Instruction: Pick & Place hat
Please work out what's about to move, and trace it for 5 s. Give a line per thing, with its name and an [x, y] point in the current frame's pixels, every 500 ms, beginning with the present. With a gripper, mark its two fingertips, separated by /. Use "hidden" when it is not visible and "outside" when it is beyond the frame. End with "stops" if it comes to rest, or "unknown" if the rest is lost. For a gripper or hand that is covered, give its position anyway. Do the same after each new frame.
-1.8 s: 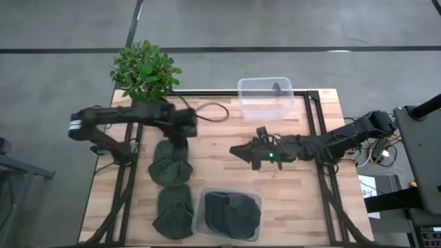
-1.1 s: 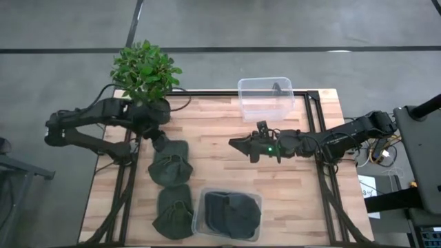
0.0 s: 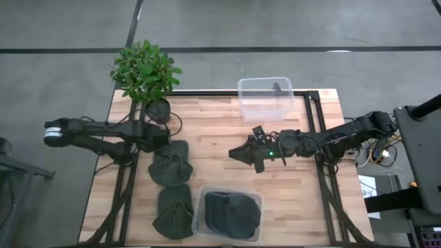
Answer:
dark green cap: [170, 164] [171, 163] [176, 157] [188, 149] [192, 149] [196, 150] [198, 147] [204, 144] [233, 112] [256, 88] [263, 86]
robot's left gripper: [152, 148]/[159, 150] [158, 151]/[163, 153] [169, 144]/[169, 144] [177, 133]/[178, 133] [181, 132]/[181, 133] [187, 133]/[187, 133] [184, 130]/[184, 130] [181, 125]/[182, 127] [172, 112]/[175, 117] [176, 109]/[178, 115] [176, 109]/[179, 114]
robot's right gripper: [228, 155]/[228, 153] [228, 153]/[228, 151] [228, 150]/[228, 147] [227, 143]/[227, 141] [225, 131]/[226, 128] [209, 133]/[214, 129] [202, 131]/[203, 131] [208, 130]/[209, 130] [242, 100]/[242, 100] [278, 76]/[278, 76] [281, 74]/[281, 74]

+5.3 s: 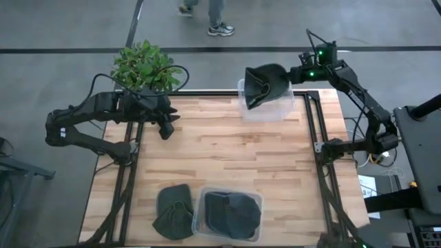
dark green cap: [266, 85] [263, 92] [263, 97] stops
dark green cap: [174, 213] [174, 213] [174, 213] [174, 213] [174, 213] [174, 213] [174, 213] [174, 213] [174, 212] [163, 196] [171, 163]
robot's left gripper: [177, 111]/[179, 116] [177, 113]/[180, 118] [177, 113]/[180, 117] [177, 121]/[179, 126] [182, 149]/[181, 154] [192, 162]/[190, 166] [188, 183]/[185, 187] [190, 187]/[187, 191] [186, 190]/[186, 191] [162, 173]/[162, 173] [157, 144]/[157, 144]
robot's right gripper: [278, 75]/[278, 75] [273, 85]/[274, 85] [274, 72]/[278, 72] [268, 69]/[271, 68] [254, 90]/[256, 88] [248, 98]/[249, 96] [244, 102]/[245, 99] [242, 102]/[244, 100] [242, 101]/[244, 99] [242, 101]/[244, 98] [240, 95]/[241, 93]

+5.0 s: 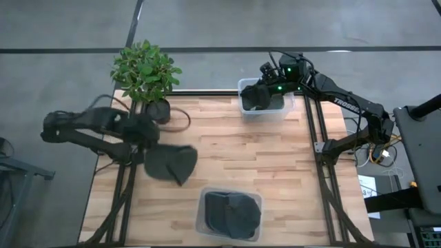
dark green cap: [171, 163] [181, 107] [176, 54] [182, 31] [196, 29] [202, 33] [213, 38] [216, 39] [223, 43] [236, 58] [237, 91]
robot's left gripper: [157, 144]/[157, 144] [149, 102]/[149, 102] [142, 62]/[142, 62] [175, 59]/[175, 59] [168, 51]/[168, 52] [153, 45]/[153, 45] [171, 52]/[171, 52] [174, 56]/[174, 56] [175, 61]/[178, 65] [173, 69]/[177, 73] [174, 71]/[178, 76]
robot's right gripper: [240, 95]/[241, 93] [240, 84]/[240, 80] [237, 75]/[237, 69] [223, 82]/[225, 74] [215, 85]/[218, 78] [217, 82]/[221, 74] [219, 79]/[223, 72] [221, 73]/[222, 72] [229, 74]/[229, 74] [258, 73]/[258, 73] [267, 103]/[267, 103]

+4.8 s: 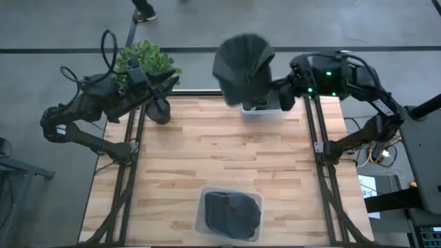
dark green cap: [243, 69] [230, 116] [228, 120] [226, 120] [225, 115] [226, 79] [221, 73] [219, 74] [216, 75] [214, 76] [212, 78]
robot's left gripper: [174, 70]/[177, 75] [181, 83]/[183, 88] [188, 104]/[189, 109] [188, 126]/[187, 131] [188, 124]/[188, 128] [198, 119]/[199, 122] [203, 101]/[205, 104] [201, 98]/[203, 101] [195, 95]/[198, 98] stops
robot's right gripper: [267, 85]/[267, 85] [257, 116]/[257, 116] [243, 142]/[243, 142] [241, 146]/[241, 146] [251, 113]/[251, 112] [254, 87]/[254, 86] [249, 85]/[249, 85] [245, 88]/[245, 88] [245, 92]/[245, 92] stops

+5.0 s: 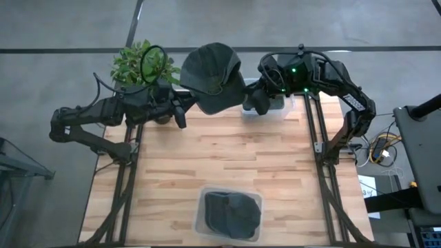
dark green cap: [212, 78] [194, 58] [170, 37] [164, 30] [170, 33] [185, 33] [216, 41] [252, 70] [259, 75] [264, 84] [266, 94]
robot's left gripper: [196, 93]/[198, 95] [187, 82]/[187, 82] [156, 53]/[156, 53] [157, 51]/[157, 51] [164, 55]/[164, 56] [166, 60]/[165, 64] [173, 72]/[174, 78] [175, 75]/[177, 81] stops
robot's right gripper: [242, 91]/[242, 91] [240, 86]/[241, 83] [239, 64]/[242, 54] [212, 60]/[216, 49] [210, 57]/[211, 55] [216, 55]/[216, 55] [254, 50]/[254, 50] [277, 72]/[277, 72] [280, 71]/[280, 71] [277, 86]/[277, 86] [284, 91]/[289, 92]

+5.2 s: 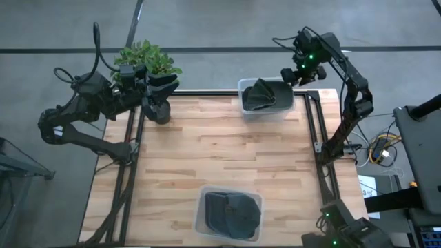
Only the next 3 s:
robot's left gripper: [176, 75]/[177, 82] [175, 75]/[178, 82] [177, 79]/[180, 85] [189, 104]/[190, 106] [180, 121]/[180, 122] [175, 135]/[175, 135] [176, 140]/[176, 140]
robot's right gripper: [290, 87]/[297, 87] [281, 70]/[286, 70] [247, 82]/[247, 82] [243, 121]/[242, 121] [257, 137]/[257, 137] [269, 144]/[269, 144] [272, 147]/[272, 147]

